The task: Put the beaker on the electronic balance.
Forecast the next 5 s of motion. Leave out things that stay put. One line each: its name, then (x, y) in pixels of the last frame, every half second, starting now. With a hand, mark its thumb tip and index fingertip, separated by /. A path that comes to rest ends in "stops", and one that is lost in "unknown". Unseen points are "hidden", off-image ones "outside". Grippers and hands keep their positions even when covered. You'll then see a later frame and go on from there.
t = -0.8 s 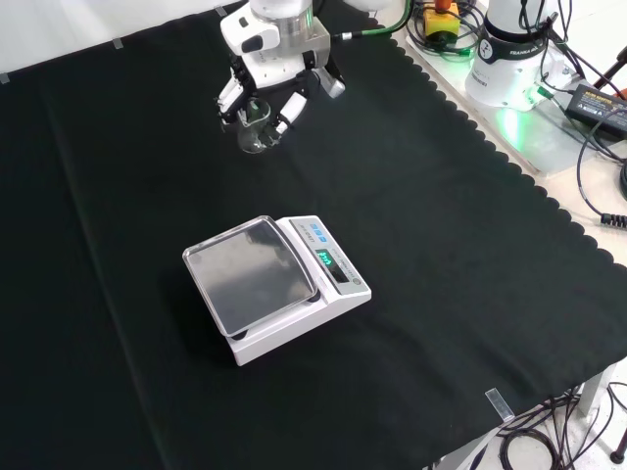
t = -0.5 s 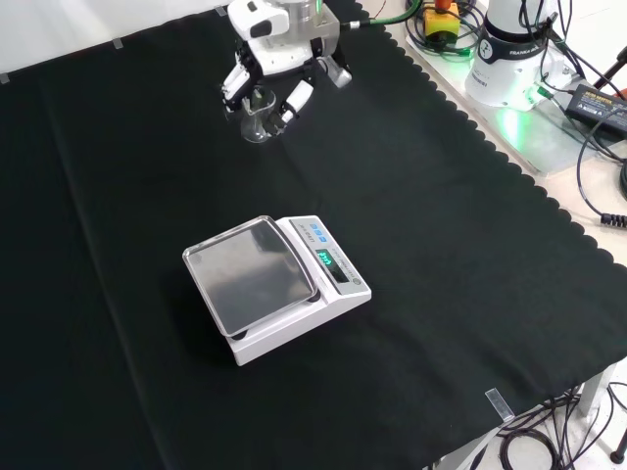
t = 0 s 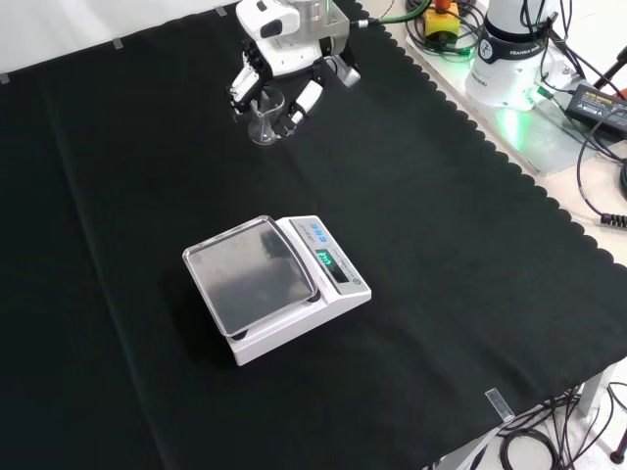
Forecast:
clear glass beaker: (265, 117) (257, 137) (248, 158) (240, 179) (242, 204) (245, 227) (248, 244) (252, 251) stops
white robot hand: (280, 129)/(241, 117) (273, 149)/(233, 140) (266, 169)/(225, 163) (259, 189)/(217, 186) (262, 214)/(219, 213) (265, 237)/(222, 238) (268, 254)/(226, 257) (271, 262)/(230, 266) (268, 266)/(228, 270) stops

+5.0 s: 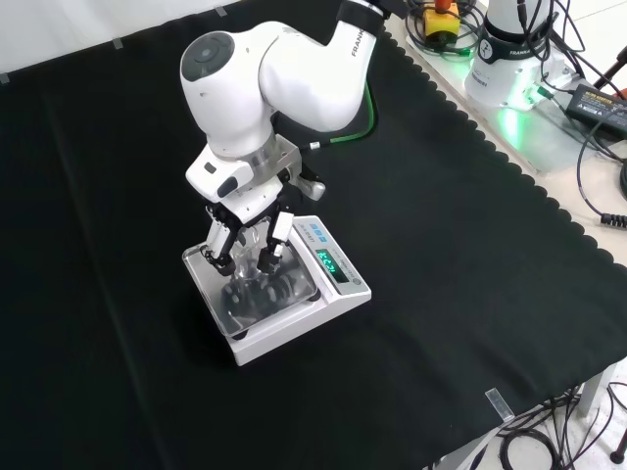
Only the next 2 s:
white robot hand: (265, 264)/(226, 268) (265, 275)/(226, 278) (281, 279)/(230, 283) (281, 267)/(214, 269) (280, 258)/(202, 258)

